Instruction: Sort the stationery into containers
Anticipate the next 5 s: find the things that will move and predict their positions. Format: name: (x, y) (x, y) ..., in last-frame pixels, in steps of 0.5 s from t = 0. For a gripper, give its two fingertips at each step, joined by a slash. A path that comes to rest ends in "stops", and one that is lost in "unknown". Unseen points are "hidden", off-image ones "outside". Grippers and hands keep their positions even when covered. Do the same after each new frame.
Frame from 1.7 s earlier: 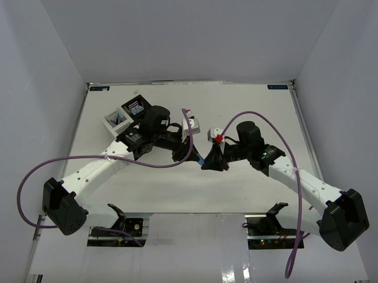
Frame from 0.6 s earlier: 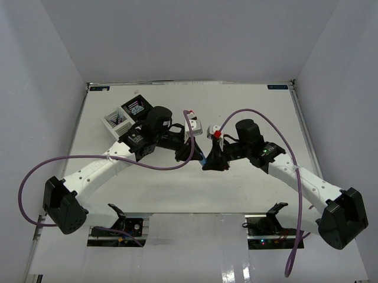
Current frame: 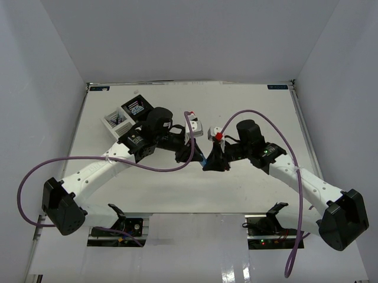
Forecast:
robot's right gripper: (202, 167)/(202, 165) (201, 165)/(201, 162) (200, 162)/(200, 159) (200, 162)/(200, 159) (200, 163)/(200, 160) (200, 164)/(200, 161) (202, 167)/(202, 164) (202, 165)/(202, 162) (201, 162)/(201, 153) (202, 169)/(202, 159) (201, 166)/(201, 163)

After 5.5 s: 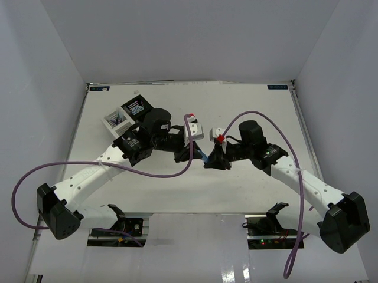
blue stationery item: (203, 156) (205, 154) (206, 152) (205, 152) (202, 155) (198, 156) hidden (129, 133) hidden hidden hidden
robot's left gripper: (202, 154)/(203, 157) (206, 152)/(206, 155) (208, 150)/(208, 153) (208, 148)/(208, 151) (207, 145)/(208, 148) (192, 145)/(193, 147) (136, 117)/(139, 118) (122, 123)/(125, 122) (117, 124)/(136, 121) (118, 125)/(136, 122) (122, 123)/(141, 121)
robot's right gripper: (203, 165)/(203, 163) (204, 164)/(204, 162) (205, 162)/(205, 159) (206, 158)/(206, 156) (204, 157)/(205, 152) (205, 166)/(209, 145) (209, 175)/(216, 157) (210, 174)/(218, 158) (212, 167)/(225, 157) (213, 142)/(232, 142) (213, 142)/(230, 144)

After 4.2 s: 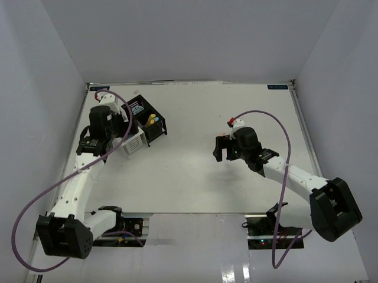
orange highlighter: (220, 144) (220, 144) (220, 144) (221, 147) (220, 146) (214, 138) (208, 130) (206, 127) (206, 127) (206, 126) (204, 132)
robot's left gripper: (117, 125)/(136, 122) (120, 123)/(139, 121) (125, 122)/(143, 121) (128, 123)/(146, 122) (157, 131)/(168, 134) (173, 139)/(183, 143) (192, 146)/(207, 150) (196, 134)/(210, 138) (204, 135)/(211, 137) (208, 136)/(210, 136) (208, 137)/(209, 137)
robot's right gripper: (214, 153)/(231, 149) (212, 140)/(230, 141) (213, 142)/(228, 144) (215, 141)/(222, 142) (220, 143)/(226, 143) (206, 129)/(211, 127) (203, 125)/(208, 123) (203, 124)/(208, 123) (204, 124)/(209, 123) (204, 124)/(208, 122) (202, 127)/(214, 122)

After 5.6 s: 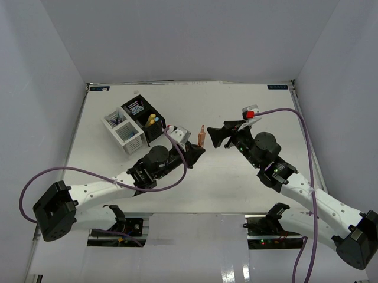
orange highlighter: (201, 139) (202, 141) (203, 143) (206, 149) (208, 155) (206, 149) (203, 141) (203, 144) (204, 148) (206, 150) (209, 151)
robot's left gripper: (203, 148)/(204, 149) (204, 150)/(205, 151) (203, 153)/(205, 154) (207, 157)/(208, 158) (207, 165)/(207, 166) (200, 157)/(201, 158) (202, 152)/(203, 153) (203, 154)/(204, 155) (202, 159)/(203, 159) (203, 163)/(203, 164) (205, 163)/(206, 165)
robot's right gripper: (208, 128)/(224, 122) (207, 132)/(222, 125) (207, 134)/(223, 126) (205, 135)/(220, 127) (205, 135)/(220, 127) (211, 125)/(228, 116) (207, 134)/(222, 125) (205, 135)/(220, 126) (205, 134)/(220, 125) (201, 134)/(216, 124) (201, 134)/(214, 124)

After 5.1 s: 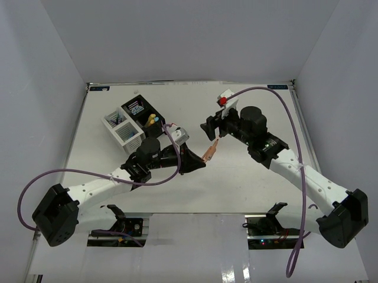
orange highlighter: (210, 151) (207, 150) (206, 147) (205, 145) (206, 145) (206, 145) (206, 147) (207, 150) (210, 153) (213, 156) (214, 155)
robot's left gripper: (205, 163)/(206, 164) (201, 159)/(202, 160) (202, 156)/(202, 157) (202, 158)/(202, 158) (202, 157)/(202, 158) (202, 157)/(203, 158) (202, 156)/(203, 157) (203, 160)/(203, 161) (205, 163)/(205, 164) (207, 164)/(207, 165) (209, 165)/(209, 166)
robot's right gripper: (201, 125)/(216, 113) (218, 127)/(235, 115) (213, 137)/(227, 124) (211, 139)/(224, 126) (213, 138)/(227, 125) (213, 138)/(227, 125) (212, 138)/(225, 125) (209, 140)/(222, 127) (208, 144)/(218, 129) (207, 148)/(216, 132) (207, 150)/(215, 134)

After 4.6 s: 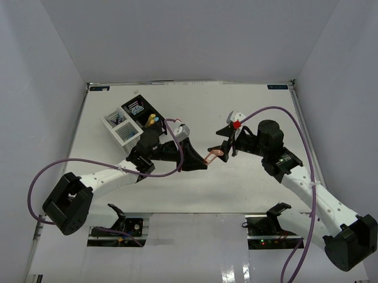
orange highlighter: (213, 156) (214, 154) (215, 152) (215, 150) (215, 148) (212, 148) (208, 146) (206, 143) (205, 143) (206, 147) (208, 153)
robot's left gripper: (208, 164)/(207, 166) (209, 164)/(209, 165) (211, 160)/(211, 161) (213, 156)/(212, 158) (211, 153)/(211, 155) (210, 151)/(210, 152) (205, 156)/(205, 158) (201, 148)/(202, 149) (201, 153)/(201, 154) (201, 155)/(201, 156) (200, 159)/(201, 160)
robot's right gripper: (207, 149)/(215, 133) (207, 150)/(215, 134) (207, 147)/(216, 131) (209, 147)/(218, 130) (210, 143)/(221, 127) (215, 141)/(229, 126) (216, 143)/(229, 129) (221, 146)/(235, 130) (213, 136)/(226, 120) (209, 134)/(221, 118) (206, 133)/(218, 117)

